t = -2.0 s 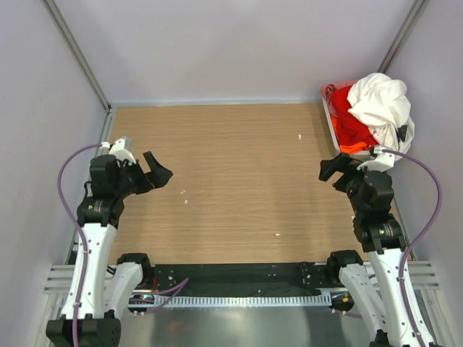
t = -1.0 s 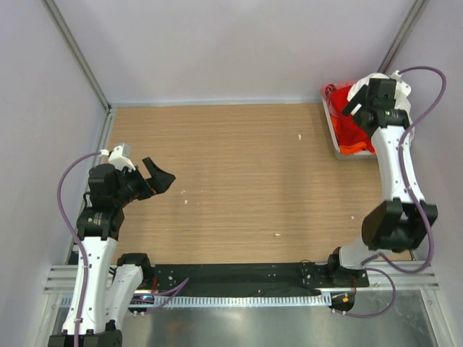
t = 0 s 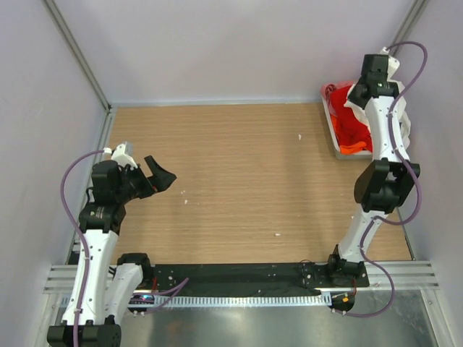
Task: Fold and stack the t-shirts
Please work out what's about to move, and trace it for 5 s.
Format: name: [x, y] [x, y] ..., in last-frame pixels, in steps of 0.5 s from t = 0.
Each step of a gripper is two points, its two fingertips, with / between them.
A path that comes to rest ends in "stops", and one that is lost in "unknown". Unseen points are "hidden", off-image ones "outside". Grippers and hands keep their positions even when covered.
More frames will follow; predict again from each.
white t-shirt: [379, 111] [249, 157] [216, 166] [208, 168] [208, 168] [208, 168] [209, 168] [227, 165] [287, 176] [275, 180] [274, 181]
robot's left gripper: [155, 182]/[175, 175] [149, 182]/[171, 175] [148, 185]/[169, 176] [165, 191]/[183, 185] [166, 190]/[184, 185] [167, 190]/[185, 186] [168, 191]/[186, 186] [169, 191]/[186, 186] [188, 200]/[206, 199] [237, 203]/[256, 205] [254, 200]/[254, 200]
robot's right gripper: [355, 100]/[355, 100] [230, 130]/[254, 128] [255, 157]/[280, 154] [238, 167]/[257, 166] [229, 152]/[247, 152] [232, 161]/[248, 162] [238, 160]/[238, 160] [252, 99]/[252, 99] [275, 147]/[275, 147] [282, 142]/[283, 142] [292, 141]/[292, 140]

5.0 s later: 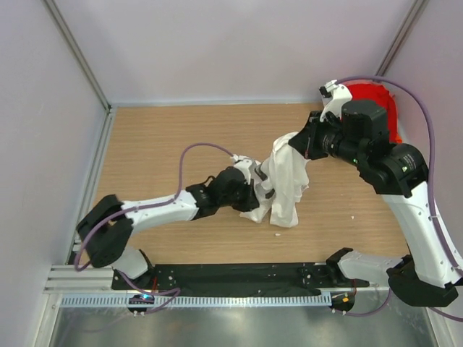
white t-shirt: [276, 181] [223, 189] [218, 188] [226, 188] [225, 188] [225, 188] [225, 188] [250, 193] [260, 206] stops
robot's left gripper: [258, 203]/[258, 203] [183, 164]/[183, 164] [180, 148]/[184, 148] [197, 207]/[221, 209] [210, 227]/[227, 227] [213, 227]/[228, 229] [225, 229]/[226, 229] [200, 169]/[200, 169] [176, 211]/[198, 216] [204, 223]/[220, 230] [208, 221]/[228, 231]
robot's right gripper: [291, 141]/[291, 141] [292, 151]/[294, 151] [289, 171]/[290, 171] [299, 172]/[300, 172] [299, 172]/[300, 172] [302, 174]/[303, 174] [302, 178]/[303, 178] [318, 144]/[319, 144] [319, 155]/[320, 155] [313, 158]/[314, 158] [313, 159]/[314, 159]

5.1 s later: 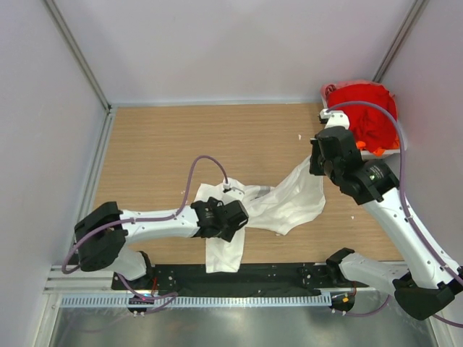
white t-shirt: [260, 208] [260, 208] [246, 180] [313, 209] [261, 200] [224, 196] [224, 197] [223, 196] [223, 194] [229, 181] [231, 181]
robot's left gripper: [209, 221]/[227, 230] [213, 216]/[213, 216] [169, 169]/[170, 169] [144, 145]/[144, 146] [164, 134]/[165, 135] [136, 145]/[161, 142] [155, 191]/[178, 180] [165, 213]/[183, 198] [166, 211]/[183, 195] [163, 209]/[181, 194] [151, 198]/[172, 184]
robot's right gripper: [313, 159]/[314, 159] [313, 159]/[314, 159] [333, 123]/[335, 123] outside [328, 71]/[329, 71] [265, 119]/[287, 114] [269, 118]/[292, 118] [265, 150]/[283, 152] [271, 155]/[273, 156] [281, 125]/[282, 125] [283, 121]/[302, 117]

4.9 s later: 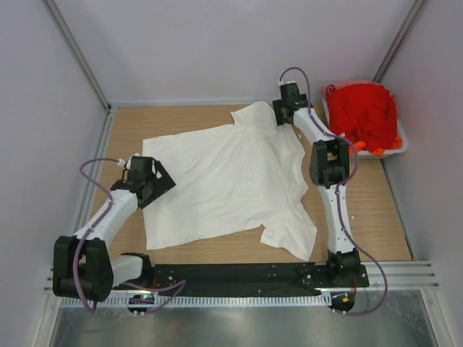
robot's left gripper: [152, 200]/[172, 185] [159, 213]/[181, 201] [162, 229]/[184, 217] [161, 212]/[181, 199] [154, 200]/[172, 185] [153, 199]/[171, 184] [170, 226]/[191, 213] [149, 234]/[168, 215] [144, 243]/[157, 221] [140, 237]/[148, 223] [146, 224]/[146, 224]
robot's right gripper: [283, 121]/[302, 117] [266, 142]/[289, 140] [276, 206]/[298, 209] [281, 177]/[297, 184] [296, 170]/[311, 180] [289, 173]/[306, 181] [274, 178]/[294, 182] [275, 187]/[297, 189] [277, 185]/[298, 189] [272, 189]/[292, 193] [274, 192]/[294, 196]

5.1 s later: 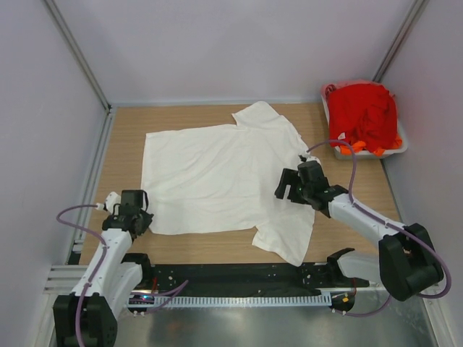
white t-shirt: [233, 179] [233, 179] [233, 179] [234, 179] [234, 177] [230, 170] [230, 165] [231, 160] stops
robot's left gripper: [146, 223]/[146, 222] [150, 208]/[150, 208] [153, 206]/[153, 206] [159, 209]/[159, 208] [168, 210]/[168, 210] [154, 200]/[154, 199] [150, 186]/[150, 185] [148, 178]/[148, 178] [144, 174]/[150, 170] [138, 182]/[156, 167] [150, 213]/[165, 195]
robot's right gripper: [276, 192]/[296, 196] [271, 232]/[293, 236] [283, 248]/[300, 251] [292, 247]/[292, 247] [294, 237]/[294, 237] [292, 204]/[292, 204] [287, 173]/[287, 173] [281, 153]/[281, 153] [269, 146]/[288, 137] [281, 158]/[305, 155] [291, 187]/[314, 190]

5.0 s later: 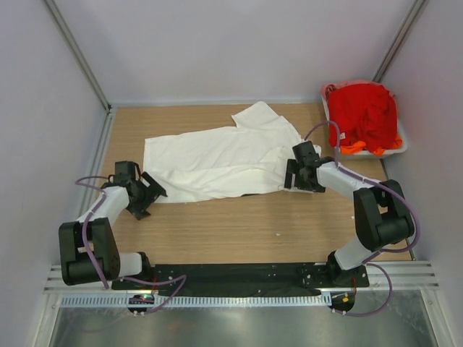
white t-shirt: [231, 159] [231, 159] [220, 163] [218, 163] [218, 163] [219, 165] [226, 174] [230, 180] stops
robot's left gripper: [150, 213]/[165, 195] [152, 198]/[153, 197] [134, 197]/[134, 197] [115, 179]/[131, 158] [128, 183]/[148, 168] [159, 181]/[177, 168] [164, 193]/[181, 180] [155, 178]/[176, 166] [145, 192]/[169, 183] [140, 191]/[164, 181] [138, 190]/[161, 180]
robot's right gripper: [291, 187]/[314, 190] [297, 187]/[318, 193] [306, 198]/[308, 199] [296, 182]/[316, 190] [266, 142]/[285, 145] [261, 162]/[277, 165] [271, 177]/[287, 184] [278, 163]/[298, 169] [260, 118]/[278, 120] [259, 123]/[277, 124] [261, 122]/[269, 123]

